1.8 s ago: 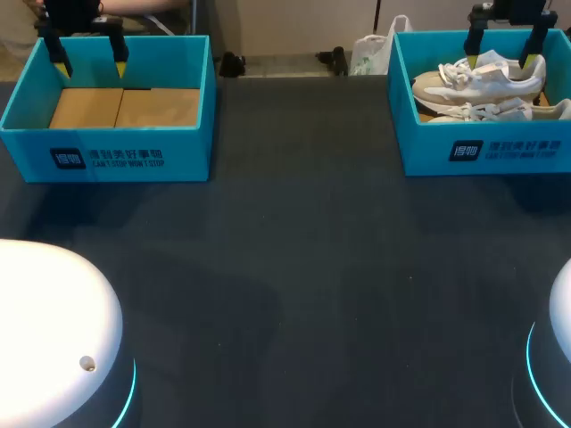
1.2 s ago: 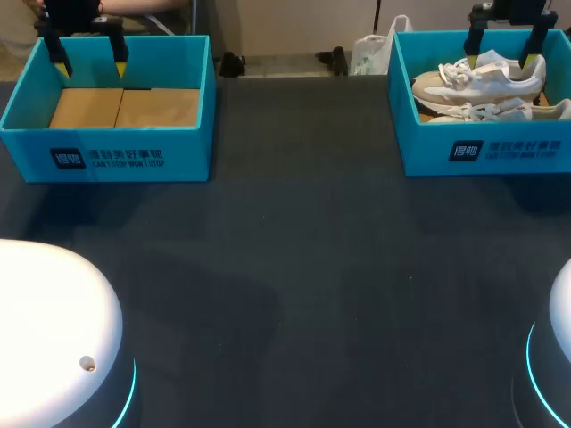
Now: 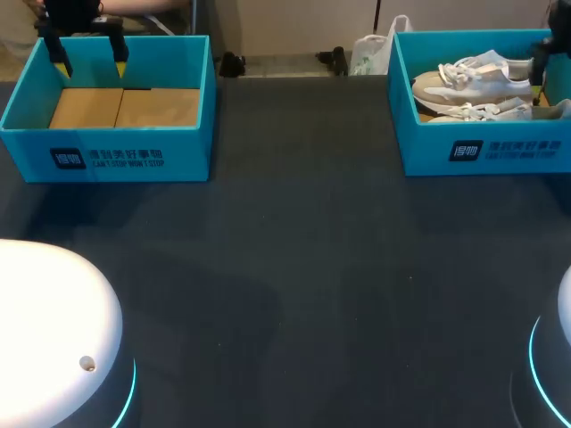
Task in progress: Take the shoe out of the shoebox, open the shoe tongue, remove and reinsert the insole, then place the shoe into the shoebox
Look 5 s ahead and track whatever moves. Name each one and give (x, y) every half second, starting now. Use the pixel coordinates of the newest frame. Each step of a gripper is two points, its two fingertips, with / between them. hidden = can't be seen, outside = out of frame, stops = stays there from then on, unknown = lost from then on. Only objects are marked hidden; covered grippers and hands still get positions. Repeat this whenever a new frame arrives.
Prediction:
white sneaker: (501, 127) (501, 127) (501, 127) (501, 127) (501, 127) (501, 121) (504, 103) (509, 78) (507, 73) (505, 67) (503, 62)
robot's right gripper: (539, 98)/outside (556, 107)/outside (557, 114)/outside (554, 123)/outside (553, 130)/outside (564, 129)/(569, 129) outside outside outside outside outside

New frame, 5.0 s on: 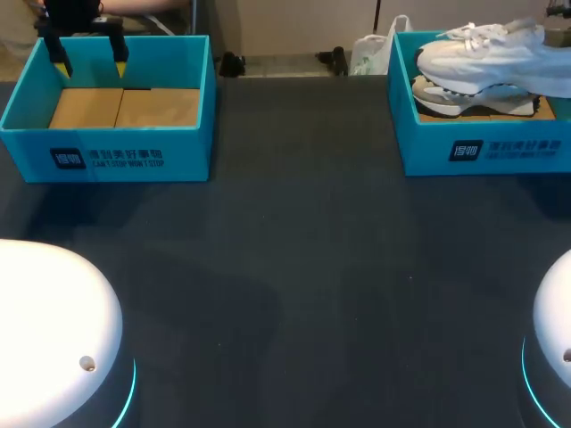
white sneaker: (503, 62) (466, 89) (426, 118) (376, 153) (345, 187) (322, 214) (313, 227) (307, 250) (297, 271) (291, 278) (291, 279)
robot's right gripper: outside (555, 80)/(561, 79) (516, 114)/(522, 113) (470, 149)/(476, 148) (428, 191)/(434, 190) (419, 208)/(425, 207) (417, 211)/(423, 210) (397, 246)/(402, 245) (380, 266)/(386, 265) (376, 272)/(381, 271) (358, 271)/(387, 266)

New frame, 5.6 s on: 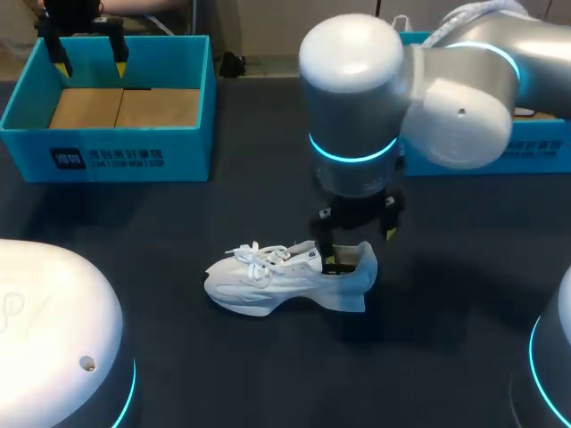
robot's right gripper: (334, 260)/(381, 238) (339, 260)/(370, 221) (345, 259)/(359, 215) (345, 264)/(350, 219) (380, 259)/(376, 215) (415, 260)/(406, 216) (442, 270)/(433, 226) (447, 275)/(438, 231) (447, 276)/(438, 231) (444, 277)/(435, 232) (431, 289)/(425, 246)

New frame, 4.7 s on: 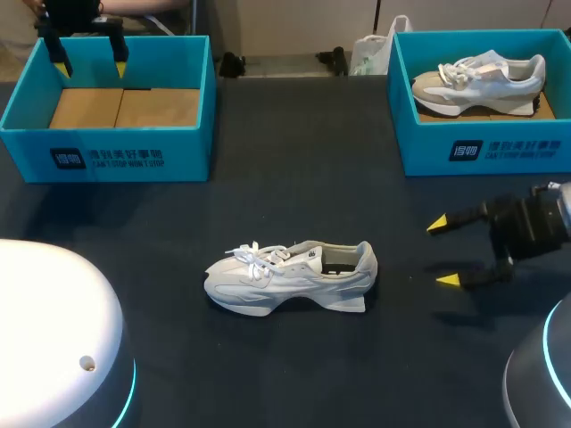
robot's right gripper: (438, 282)/(430, 237) (424, 290)/(418, 248) (423, 287)/(418, 246) (398, 293)/(397, 252) (375, 298)/(374, 257) (356, 304)/(354, 264) (345, 302)/(344, 262) (336, 304)/(335, 264) (336, 296)/(334, 260) stops

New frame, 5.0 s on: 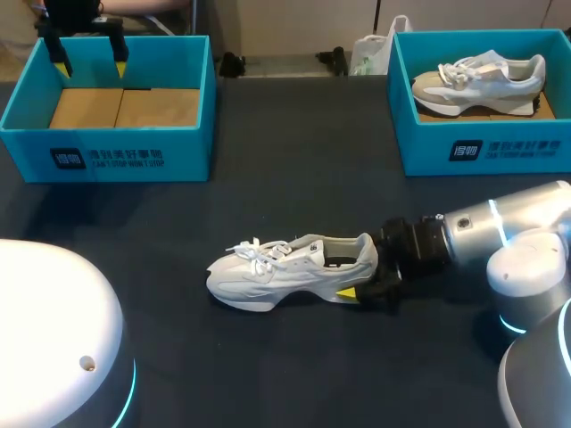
robot's left gripper: (73, 75)/(120, 74) (80, 90)/(128, 84) (114, 113)/(163, 103) (159, 136)/(208, 130) (192, 159)/(243, 153) (222, 189)/(274, 184) (240, 211)/(292, 203) (249, 217)/(299, 211) (271, 232)/(321, 229) (279, 242)/(328, 243) (285, 249)/(331, 252)

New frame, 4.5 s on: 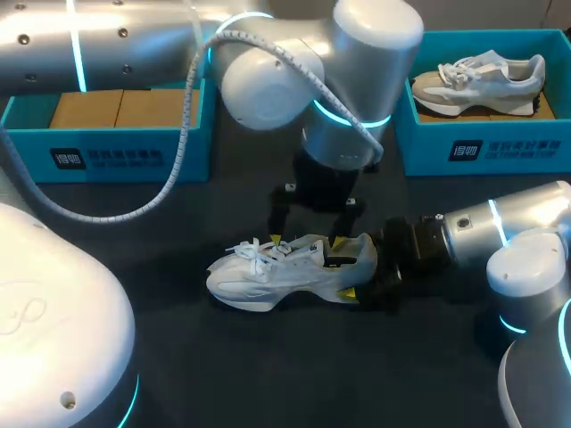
robot's left gripper: (279, 242)/(328, 243) (285, 249)/(331, 252) (279, 258)/(324, 264) (267, 254)/(311, 260) (264, 249)/(285, 250) (258, 248)/(261, 248) (235, 251)/(238, 251) (204, 260)/(233, 260) (189, 268)/(232, 267) (200, 240)/(250, 242) (208, 201)/(257, 215)

